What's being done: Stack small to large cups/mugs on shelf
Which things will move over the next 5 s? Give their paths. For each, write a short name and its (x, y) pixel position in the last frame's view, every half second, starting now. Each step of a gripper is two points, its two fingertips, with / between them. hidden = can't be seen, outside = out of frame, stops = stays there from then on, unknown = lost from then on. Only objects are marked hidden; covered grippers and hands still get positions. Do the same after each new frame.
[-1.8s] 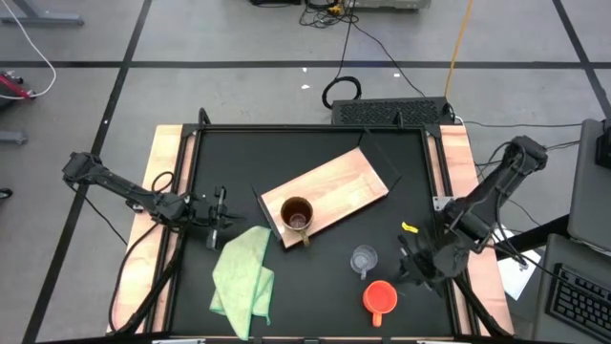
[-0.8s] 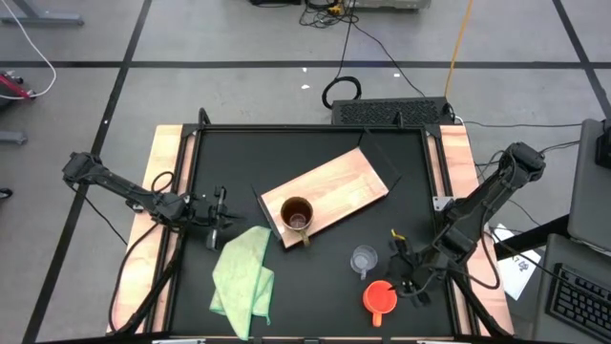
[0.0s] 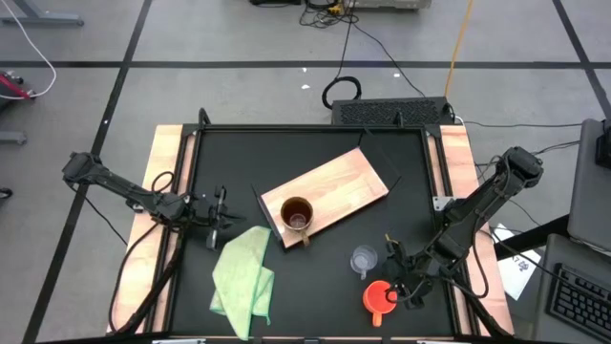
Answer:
orange mug: (380, 299) (381, 298) (384, 296) (386, 295) (380, 295) (367, 292) (346, 298) (335, 294) (332, 290) stops
right gripper: (383, 278)/(387, 291) (386, 281)/(389, 290) (386, 280)/(389, 285) (386, 277)/(388, 280) (380, 276)/(382, 279) (364, 272)/(366, 275) (339, 279)/(341, 282) (331, 276)/(333, 279) (329, 273)/(331, 276) (329, 272)/(331, 275) (326, 269)/(329, 277)

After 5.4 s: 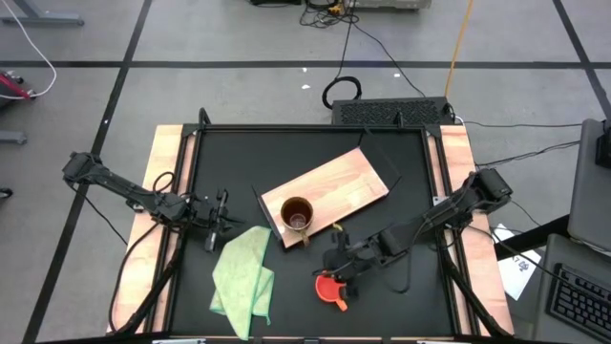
left gripper: (245, 221)/(245, 223) (245, 221)/(245, 223) (245, 221)/(245, 223) (245, 221)/(245, 223) (245, 221)/(245, 223) (243, 223)/(243, 225) (250, 227)/(250, 229) (271, 236)/(271, 237) (294, 251)/(293, 253) (315, 263)/(314, 265) (329, 262)/(327, 265)
right gripper: (322, 269)/(326, 278) (342, 263)/(347, 269) (359, 254)/(363, 259) (372, 243)/(375, 247) (386, 232)/(387, 235) stops

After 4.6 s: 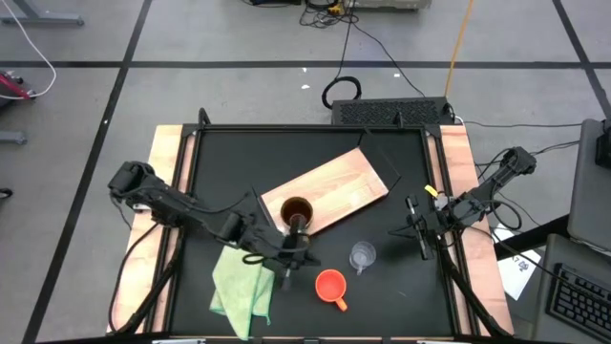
left gripper: (321, 263)/(320, 265) (331, 262)/(330, 265) (335, 267)/(330, 272) (336, 271)/(332, 278) (338, 276)/(334, 284) (339, 276)/(336, 285) (339, 276)/(337, 284) (340, 280)/(336, 289) (339, 275)/(335, 284) (335, 272)/(332, 282) (333, 272)/(330, 281)

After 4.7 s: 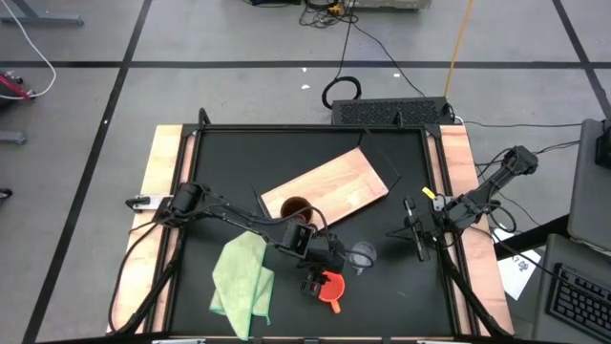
orange mug: (330, 288) (330, 288) (330, 288) (330, 289) (333, 284) (337, 275) (342, 266) (334, 250) (321, 230) (316, 220) (319, 210)
left gripper: (333, 272)/(330, 282) (333, 272)/(330, 280) (332, 272)/(330, 278) (331, 274)/(329, 277) (333, 268)/(331, 271) (337, 258)/(336, 261) (342, 248)/(340, 250) (334, 232)/(332, 235) (320, 212)/(318, 215) (314, 199)/(312, 202) (316, 188)/(314, 191)

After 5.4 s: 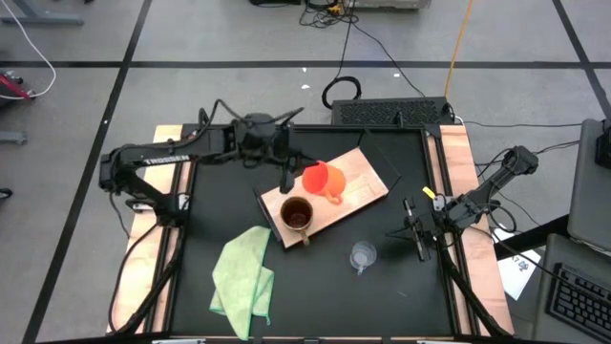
orange mug: (325, 181) (337, 176) (336, 181) (330, 188) (328, 191) (327, 195) stops
left gripper: (320, 162)/(318, 165) (337, 158)/(334, 161) (337, 163)/(334, 166) (331, 170)/(329, 173) (330, 174)/(327, 177) (329, 178)/(326, 181) (328, 181)/(326, 183) (328, 181)/(326, 183) (329, 179)/(325, 185) (329, 177)/(324, 185) (328, 174)/(323, 182)

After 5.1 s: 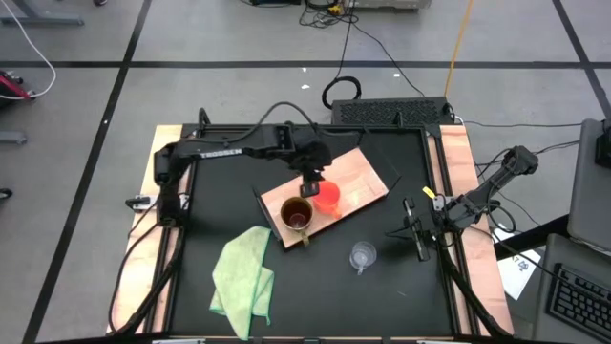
left gripper: (327, 173)/(323, 182) (305, 165)/(302, 174) (282, 163)/(277, 170) (267, 177)/(265, 181) (262, 192)/(261, 194) (259, 201)/(259, 204) stops
right gripper: (385, 233)/(386, 235) (385, 233)/(386, 235) (385, 233)/(386, 235) (385, 233)/(386, 235) (386, 232)/(387, 234) (388, 230)/(389, 232) (387, 228)/(388, 230) (379, 232)/(380, 234) (370, 236)/(371, 241) (366, 235)/(368, 247) (364, 232)/(364, 246)

